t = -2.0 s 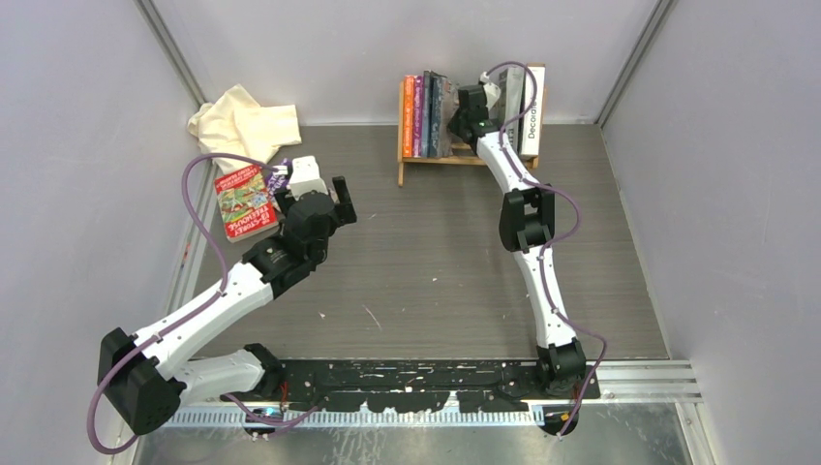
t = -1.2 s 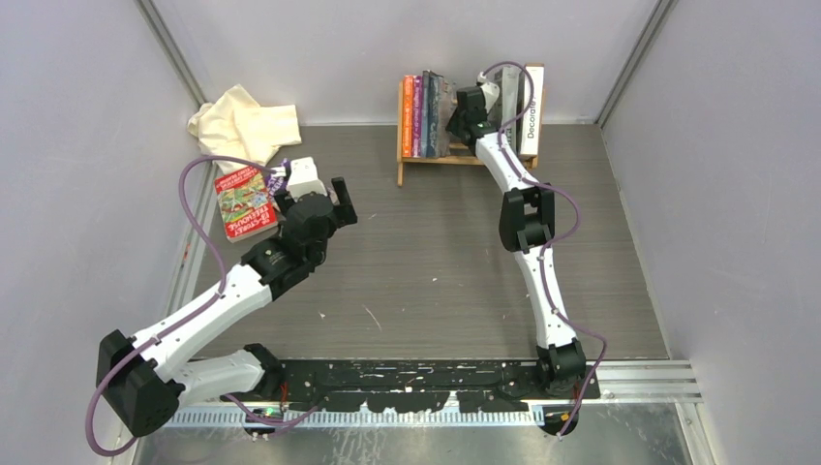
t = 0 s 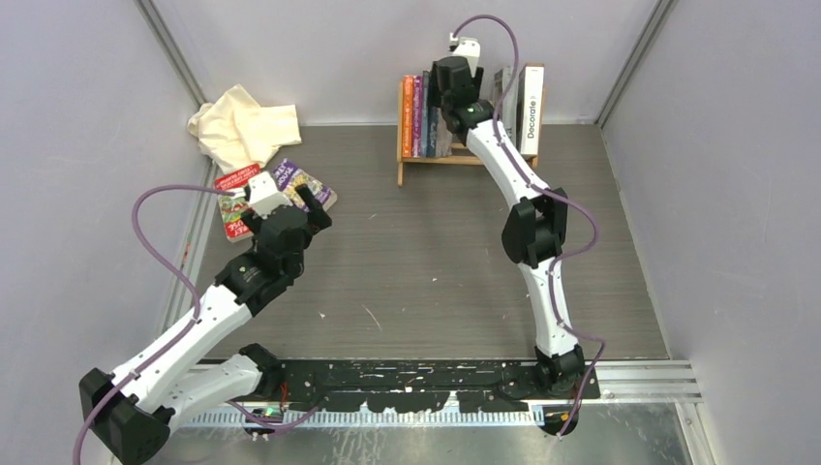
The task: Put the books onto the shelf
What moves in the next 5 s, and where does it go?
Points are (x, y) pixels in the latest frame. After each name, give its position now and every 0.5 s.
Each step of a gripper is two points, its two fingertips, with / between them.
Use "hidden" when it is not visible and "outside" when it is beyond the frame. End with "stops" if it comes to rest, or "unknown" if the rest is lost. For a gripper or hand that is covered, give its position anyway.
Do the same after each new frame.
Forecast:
robot's left gripper: (281, 217)/(316, 200) (244, 237)/(279, 213) (240, 242)/(270, 221) (243, 232)/(276, 218) (233, 230)/(263, 209) (232, 249)/(248, 216) (224, 246)/(232, 209) (212, 260)/(212, 223) (207, 248)/(209, 212) (231, 250)/(229, 216) (211, 247)/(208, 213)
robot's right gripper: (438, 92)/(463, 95) (391, 111)/(420, 110) (388, 123)/(417, 124) (386, 121)/(414, 123) (379, 130)/(407, 131) (357, 140)/(386, 140) (323, 161)/(350, 159) (284, 210)/(308, 209) (279, 211)/(302, 212) (311, 206)/(333, 209) (301, 211)/(323, 212)

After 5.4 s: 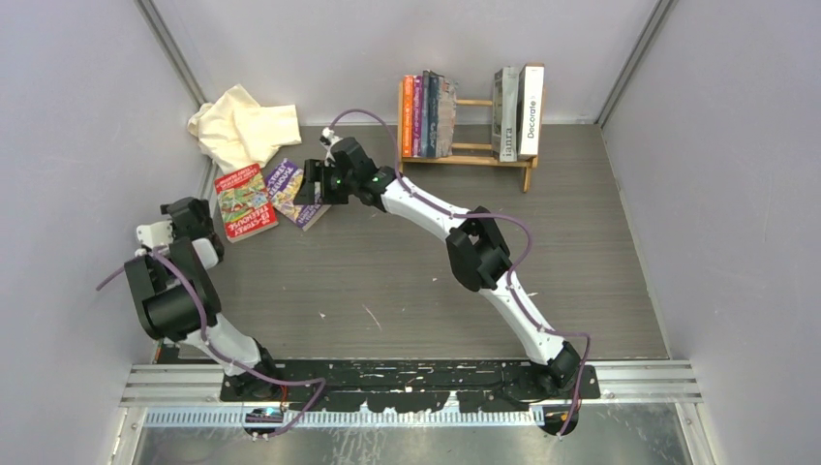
red paperback book: (245, 202) (245, 202) (246, 202) (252, 199) (263, 195) (272, 194) (284, 193) (296, 193) (301, 194) (300, 195) (304, 200)
purple paperback book: (300, 194) (300, 194) (300, 194) (300, 194) (300, 194) (302, 194) (308, 194) (315, 195) (320, 196) (321, 197) (326, 203)
robot's left gripper: (199, 237)/(194, 206) (204, 205)/(200, 180) (211, 202)/(207, 179) (222, 196)/(218, 173) (234, 189)/(232, 168) (247, 187)/(247, 166) (265, 185)/(266, 164) (273, 185)/(274, 165) (280, 187)/(282, 168) (281, 188)/(284, 170) (284, 189)/(288, 172)

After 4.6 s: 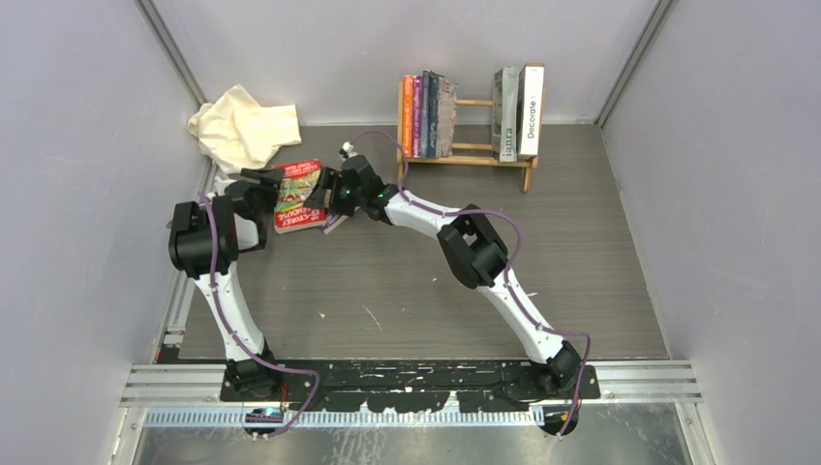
red paperback book: (299, 195) (305, 202) (310, 205) (315, 208) (323, 214) (334, 218) (338, 199) (341, 129) (414, 86) (463, 76) (474, 94)
purple paperback book: (321, 198) (328, 205) (334, 210) (340, 214) (350, 223) (362, 232) stops
robot's left gripper: (281, 188)/(285, 170) (289, 192)/(293, 175) (298, 196)/(302, 180) (300, 195)/(307, 181) (326, 206)/(333, 193) (327, 209)/(333, 195) (319, 215)/(326, 198) (309, 212)/(315, 193) (306, 208)/(311, 189) stops
robot's right gripper: (303, 208)/(323, 212) (307, 215)/(328, 219) (315, 222)/(336, 226) (317, 218)/(334, 226) (314, 222)/(329, 231) (330, 230)/(336, 232) (334, 219)/(340, 220) (333, 143)/(340, 142) (418, 98)/(425, 97) (462, 92)/(470, 92) (468, 106)/(475, 106)

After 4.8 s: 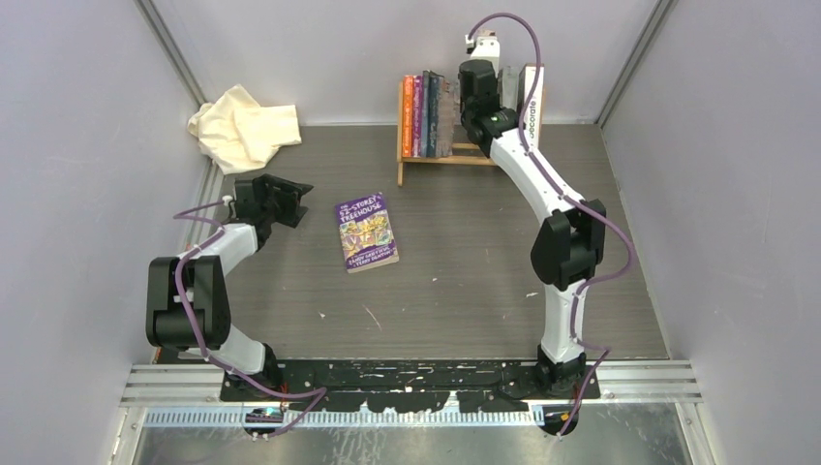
red paperback book: (482, 82) (458, 117) (456, 118) (454, 118) (455, 118) stops
robot's left gripper: (307, 207)/(311, 187) (308, 200)/(311, 181) (310, 202)/(313, 183) (311, 201)/(314, 183) (321, 200)/(325, 182) (324, 199)/(328, 181) (327, 196)/(331, 178) (333, 197)/(337, 180) (334, 197)/(338, 180) (335, 196)/(339, 178) (343, 197)/(347, 179)
robot's right gripper: (474, 94)/(481, 94) (459, 116)/(465, 116) (453, 119)/(459, 119) (453, 121)/(459, 121) (447, 121)/(460, 121) (453, 121)/(459, 121) (458, 92)/(464, 92) (457, 115)/(463, 116) (457, 119)/(463, 120) (452, 124)/(464, 126) (450, 123)/(465, 126)

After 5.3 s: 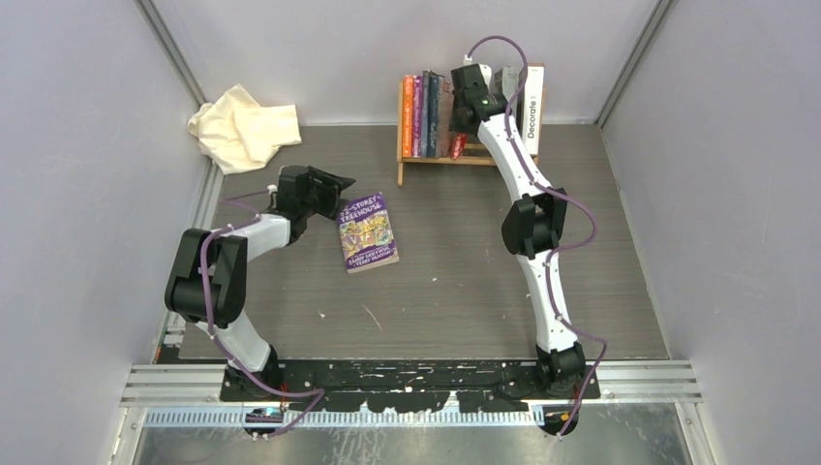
robot's left gripper: (348, 200)/(353, 181) (350, 197)/(355, 179) (350, 197)/(355, 179) (350, 197)/(355, 179) (346, 202)/(352, 184) (334, 245)/(341, 223) (337, 254)/(342, 232) (341, 250)/(346, 229) (343, 248)/(347, 228) (338, 244)/(342, 225) (336, 243)/(340, 222)
robot's right gripper: (457, 128)/(463, 129) (449, 128)/(455, 129) (438, 132)/(457, 132) (437, 129)/(459, 128) (430, 127)/(455, 125) (396, 180)/(422, 173) (387, 228)/(412, 222) (379, 233)/(402, 233) (371, 233)/(393, 237) (374, 239)/(385, 241) (376, 242)/(380, 243)

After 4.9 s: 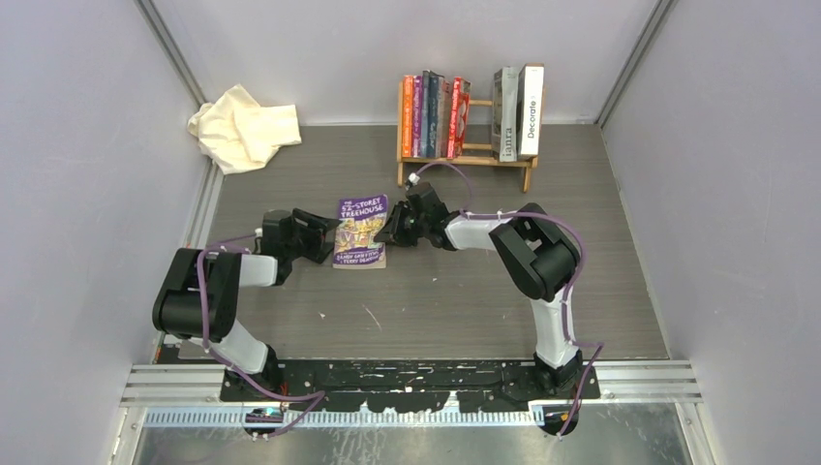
purple paperback book: (361, 231) (366, 232) (366, 232) (363, 232) (360, 232) (354, 235) (355, 239) (358, 243) (357, 242) (337, 213) (323, 194)
robot's left gripper: (336, 243)/(340, 222) (342, 237)/(345, 217) (350, 238)/(352, 221) (355, 251)/(362, 235) (366, 251)/(371, 236) (360, 255)/(365, 246) (348, 254)/(355, 242) (347, 253)/(351, 244) (346, 251)/(349, 246) (321, 226)/(325, 222) (349, 168)/(356, 166)
robot's right gripper: (376, 241)/(380, 242) (379, 243)/(383, 245) (385, 239)/(390, 241) (385, 228)/(389, 230) (376, 234)/(380, 236) (373, 238)/(377, 239) (374, 244)/(378, 246) (376, 250)/(380, 251) (375, 250)/(380, 251) (379, 231)/(398, 233) (445, 206)/(469, 209)

